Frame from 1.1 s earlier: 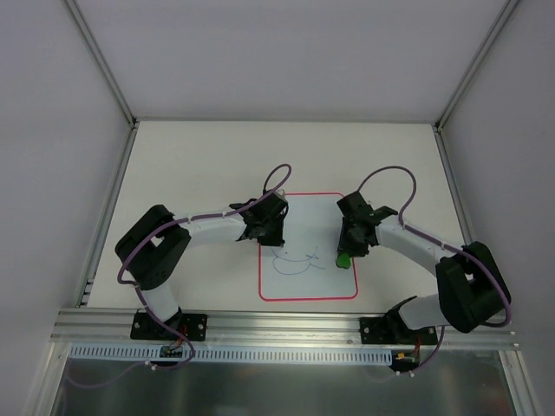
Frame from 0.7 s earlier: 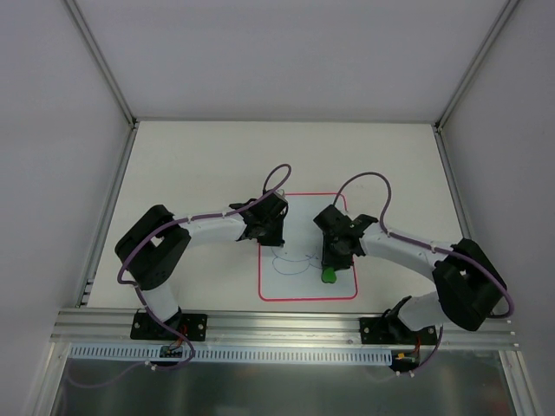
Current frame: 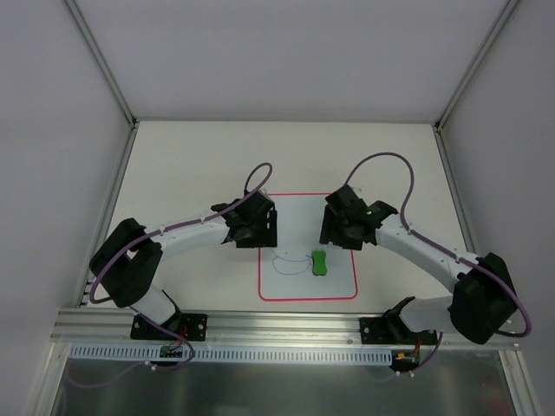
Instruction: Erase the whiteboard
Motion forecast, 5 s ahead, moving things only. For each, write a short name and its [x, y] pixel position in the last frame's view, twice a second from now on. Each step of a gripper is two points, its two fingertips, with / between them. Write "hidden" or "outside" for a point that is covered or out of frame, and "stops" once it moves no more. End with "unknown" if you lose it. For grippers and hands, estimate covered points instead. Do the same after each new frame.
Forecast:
green bone-shaped eraser: [319, 263] [319, 263] [319, 263] [319, 263] [319, 261] [321, 254] [297, 242] [307, 251] [271, 241] [272, 244] [281, 260]
robot's left gripper: [255, 245]/[275, 244] [295, 244]/[317, 248] [302, 251]/[324, 255] [309, 258]/[327, 263] [312, 259]/[320, 261] [323, 254]/[330, 256] [286, 236]/[293, 237] [311, 257]/[318, 260] [260, 235]/[267, 235] [274, 248]/[282, 250] [270, 256]/[277, 256]
robot's right gripper: [323, 241]/[342, 245] [356, 247]/[363, 249] [347, 235]/[352, 237] [347, 234]/[350, 235] stops

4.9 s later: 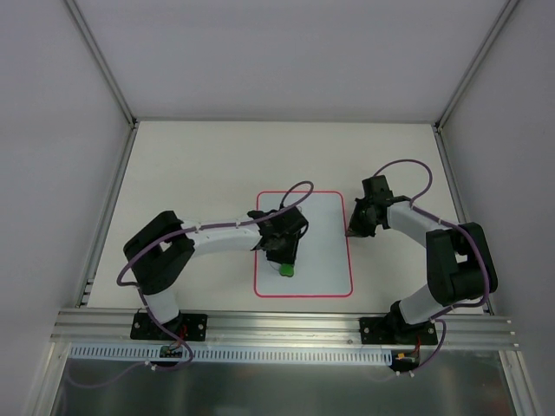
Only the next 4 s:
green bone-shaped eraser: [288, 264] [270, 253] [292, 269] [255, 252] [216, 219] [199, 199] [199, 205] stops
robot's left gripper: [282, 262]/[289, 263] [260, 249]/[267, 249] [293, 270]/[300, 272] [250, 249]/[257, 248] [211, 217]/[218, 215] [196, 201]/[203, 198] [172, 194]/[200, 181] [132, 202]/[167, 194] [114, 224]/[152, 218]
robot's right gripper: [347, 233]/[347, 233] [347, 233]/[347, 233] [347, 233]/[347, 233] [348, 233]/[348, 233] [349, 220]/[371, 227] [372, 215]/[403, 221] [387, 214]/[421, 217] [428, 219]/[468, 224] [440, 231]/[483, 237]

